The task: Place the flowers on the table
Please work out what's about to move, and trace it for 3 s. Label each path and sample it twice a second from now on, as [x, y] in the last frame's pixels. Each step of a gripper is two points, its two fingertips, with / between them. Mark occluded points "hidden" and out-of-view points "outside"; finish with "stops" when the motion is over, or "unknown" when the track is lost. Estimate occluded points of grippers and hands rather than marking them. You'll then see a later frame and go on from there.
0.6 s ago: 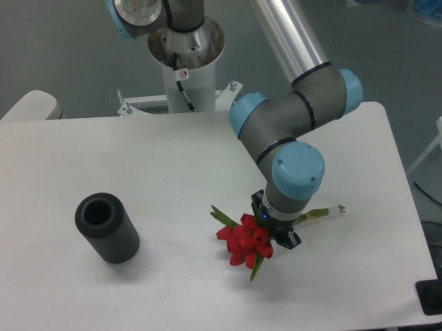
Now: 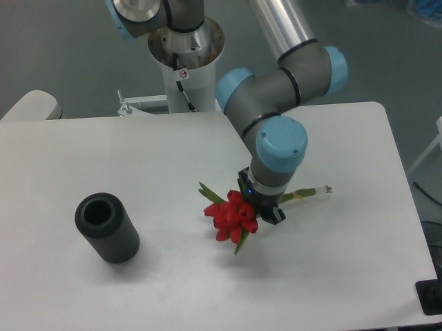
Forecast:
bouquet of red tulips: [250, 211] [235, 190] [225, 181] [220, 188] [224, 202] stops
gripper: [257, 212]/[255, 210] [236, 188]/[235, 186] [227, 177]/[225, 173] [229, 191]/[218, 157] [240, 199]/[229, 165] [267, 233]/[253, 198] [290, 253]/[272, 218]

